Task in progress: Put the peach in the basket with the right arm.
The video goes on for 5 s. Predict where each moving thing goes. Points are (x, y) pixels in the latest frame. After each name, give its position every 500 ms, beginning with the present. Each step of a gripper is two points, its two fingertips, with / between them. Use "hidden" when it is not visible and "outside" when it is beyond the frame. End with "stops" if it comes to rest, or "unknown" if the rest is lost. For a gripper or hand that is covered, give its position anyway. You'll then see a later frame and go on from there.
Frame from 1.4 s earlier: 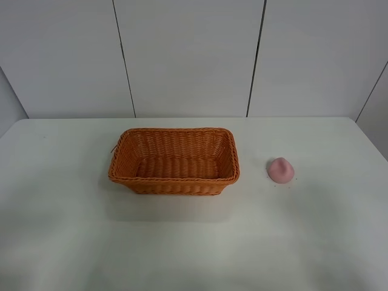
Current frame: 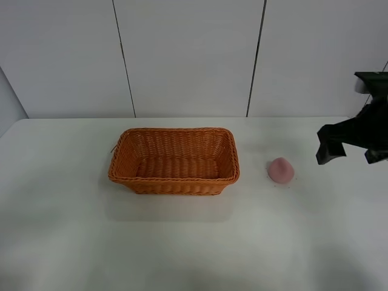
pink peach: (281, 170) (281, 170) (281, 170) (281, 170) (282, 170) (279, 138) (274, 99) (234, 113) (186, 136) (180, 161) (178, 164)
black robot gripper: (320, 164)/(369, 163) (287, 153)/(326, 151) (271, 158)/(306, 155) (266, 172)/(299, 169) (276, 172)/(284, 171) (274, 140)/(276, 139) (269, 102)/(271, 101) (230, 116)/(231, 115) (183, 139)/(185, 138) (167, 161)/(191, 150) (157, 133)/(192, 119)

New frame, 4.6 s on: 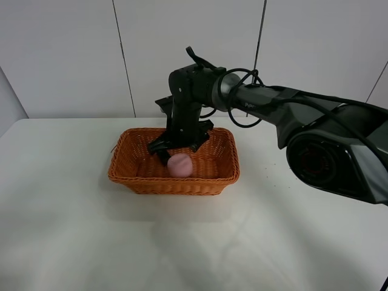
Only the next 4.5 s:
black robot gripper: (165, 165)/(194, 152) (157, 126)/(192, 112) (179, 100)/(216, 89) (248, 84)/(285, 80) (278, 83)/(316, 82) (306, 119)/(353, 117) (339, 176)/(382, 175) (370, 245)/(387, 245) outside outside

